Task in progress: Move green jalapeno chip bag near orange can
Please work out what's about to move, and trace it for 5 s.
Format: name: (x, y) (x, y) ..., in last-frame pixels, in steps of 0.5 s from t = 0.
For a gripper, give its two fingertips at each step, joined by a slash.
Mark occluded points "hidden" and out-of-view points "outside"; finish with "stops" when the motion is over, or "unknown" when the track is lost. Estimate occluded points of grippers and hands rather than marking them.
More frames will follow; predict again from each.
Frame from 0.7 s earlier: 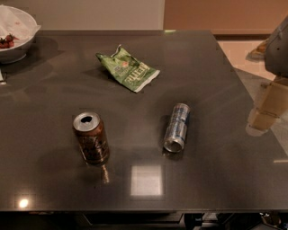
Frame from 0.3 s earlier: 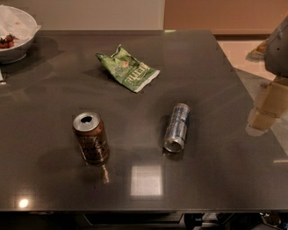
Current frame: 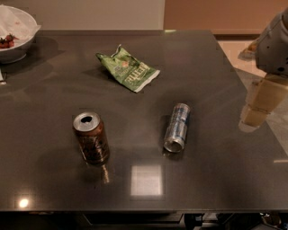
green jalapeno chip bag: (128, 70) (128, 70) (128, 70) (128, 70) (128, 70) (128, 70) (128, 70) (127, 69) (125, 68) (125, 72) (126, 79)
robot gripper: (245, 128)/(240, 56) (221, 118)/(217, 54) (197, 106)/(196, 50) (174, 96)/(177, 48) (155, 90)/(162, 49) (147, 88)/(155, 52) (138, 86)/(147, 54) (133, 83)/(141, 59) (133, 77)/(136, 68) (134, 80)/(135, 74) (137, 87)/(138, 80)

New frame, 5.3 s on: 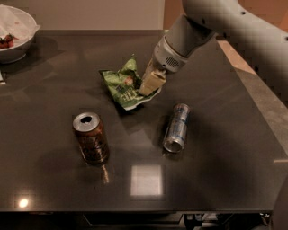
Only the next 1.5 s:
green jalapeno chip bag: (129, 85) (129, 93) (126, 100) (120, 110)
robot gripper: (141, 93)/(142, 87) (144, 101)/(145, 93) (143, 106)/(143, 97) (144, 120)/(137, 89)

